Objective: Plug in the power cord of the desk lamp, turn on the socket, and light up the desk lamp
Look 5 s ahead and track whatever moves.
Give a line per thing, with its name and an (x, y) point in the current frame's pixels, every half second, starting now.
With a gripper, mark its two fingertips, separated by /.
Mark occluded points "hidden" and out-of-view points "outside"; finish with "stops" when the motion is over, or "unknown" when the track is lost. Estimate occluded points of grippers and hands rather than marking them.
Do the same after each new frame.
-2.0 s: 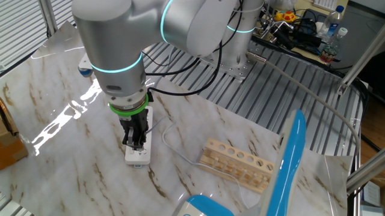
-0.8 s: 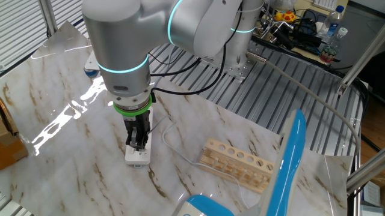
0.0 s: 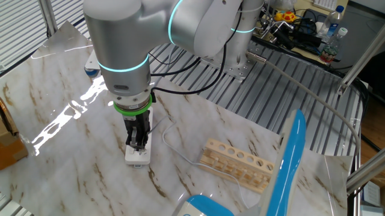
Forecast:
gripper: (141, 148)/(143, 144) (141, 149)/(142, 144) (142, 150)/(143, 145) (142, 151)/(143, 147) (142, 150)/(143, 145) (139, 147)/(143, 130) (133, 148)/(134, 132) (133, 142)/(132, 140) (133, 144)/(133, 144) (130, 146)/(130, 146) (127, 147)/(127, 147)

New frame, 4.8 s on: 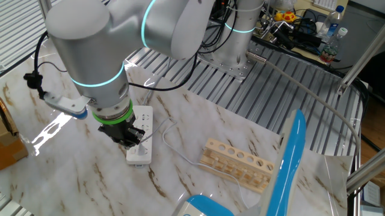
gripper: (127, 147)/(127, 147) (128, 147)/(128, 147) (129, 146)/(129, 146) (132, 146)/(127, 145) (134, 148)/(122, 144) (133, 150)/(121, 147) stops

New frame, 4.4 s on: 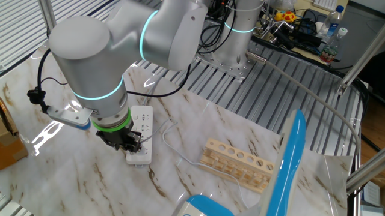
gripper: (132, 152)/(120, 148) (131, 151)/(119, 148) (130, 150)/(118, 147) (130, 150)/(119, 146) (131, 149)/(120, 146) (133, 148)/(121, 145) (132, 146)/(120, 142) (131, 146)/(122, 142) (135, 143)/(135, 143) (149, 145)/(149, 145) (166, 150)/(166, 150)

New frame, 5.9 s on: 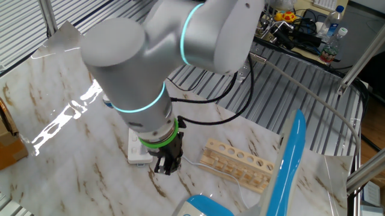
gripper: (178, 167)/(178, 167) (173, 171)/(173, 171) (173, 170)/(173, 170) (173, 171)/(173, 171) (187, 181)/(187, 181) (191, 187)/(191, 187) (190, 201)/(190, 201) (190, 205)/(190, 205) (188, 210)/(188, 210) (188, 215)/(188, 215) outside

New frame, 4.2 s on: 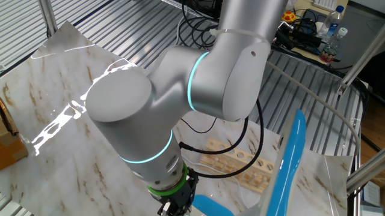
gripper: (188, 211)/(188, 211) (188, 215)/(188, 215) outside outside outside outside (186, 212)/(186, 212) (187, 198)/(187, 198) (184, 176)/(184, 176) (187, 158)/(187, 158) (190, 148)/(190, 148)

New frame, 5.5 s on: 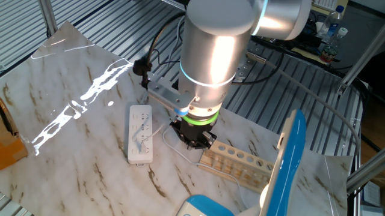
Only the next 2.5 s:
gripper: (190, 147)/(190, 147) (190, 148)/(190, 148) (182, 123)/(182, 123) (173, 105)/(173, 105) (170, 105)/(170, 105) (174, 106)/(168, 104)

